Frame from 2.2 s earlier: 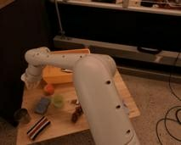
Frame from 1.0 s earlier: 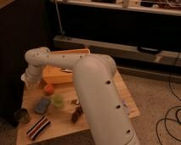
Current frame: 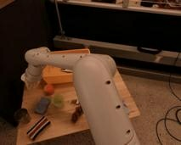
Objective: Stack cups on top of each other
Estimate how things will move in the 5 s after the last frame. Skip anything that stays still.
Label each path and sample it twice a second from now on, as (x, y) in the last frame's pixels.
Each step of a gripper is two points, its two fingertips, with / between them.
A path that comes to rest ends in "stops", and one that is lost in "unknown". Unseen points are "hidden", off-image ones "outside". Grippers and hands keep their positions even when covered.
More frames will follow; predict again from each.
robot's right gripper: (28, 88)/(30, 88) (28, 88)/(30, 88) (28, 88)/(29, 88) (23, 101)/(25, 100) (20, 107)/(28, 103) (16, 111)/(36, 101) (15, 112)/(36, 101) (15, 114)/(36, 103) (18, 114)/(34, 106) (20, 113)/(33, 107) (22, 112)/(29, 108)

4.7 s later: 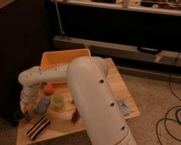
metal cup: (23, 116) (22, 114) (20, 111) (36, 99) (43, 97) (50, 96) (57, 94) (56, 95) (55, 97) (56, 97) (57, 98)
robot's right gripper: (20, 113)/(33, 107) (24, 110)/(26, 109) (24, 107)/(25, 106) (41, 95)/(42, 95) (57, 86)/(59, 86) (62, 89)/(63, 89) (62, 91)/(64, 91) (61, 91)/(62, 91) (59, 93)/(60, 93) (54, 94)/(65, 94) (51, 95)/(70, 93)

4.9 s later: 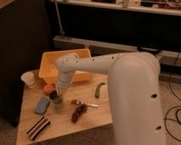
metal cup: (56, 98) (62, 98) (64, 95) (65, 93) (62, 93) (59, 93) (57, 92) (58, 92) (59, 91) stops
green plastic cup: (58, 102) (61, 102) (63, 99) (64, 96) (61, 96) (58, 96) (55, 96) (57, 96) (58, 95) stops
robot's right gripper: (51, 95)/(70, 93) (50, 95)/(70, 94) (50, 95)/(70, 94) (50, 95)/(70, 94) (50, 95)/(70, 94) (50, 95)/(70, 94) (50, 96)/(69, 93) (50, 97)/(65, 88) (54, 97)/(67, 86) (56, 98)/(66, 84) (61, 99)/(66, 84)

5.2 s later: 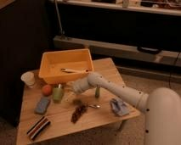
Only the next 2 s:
robot's right gripper: (63, 99)/(66, 84) (65, 98)/(67, 82) (60, 97)/(62, 82) stops

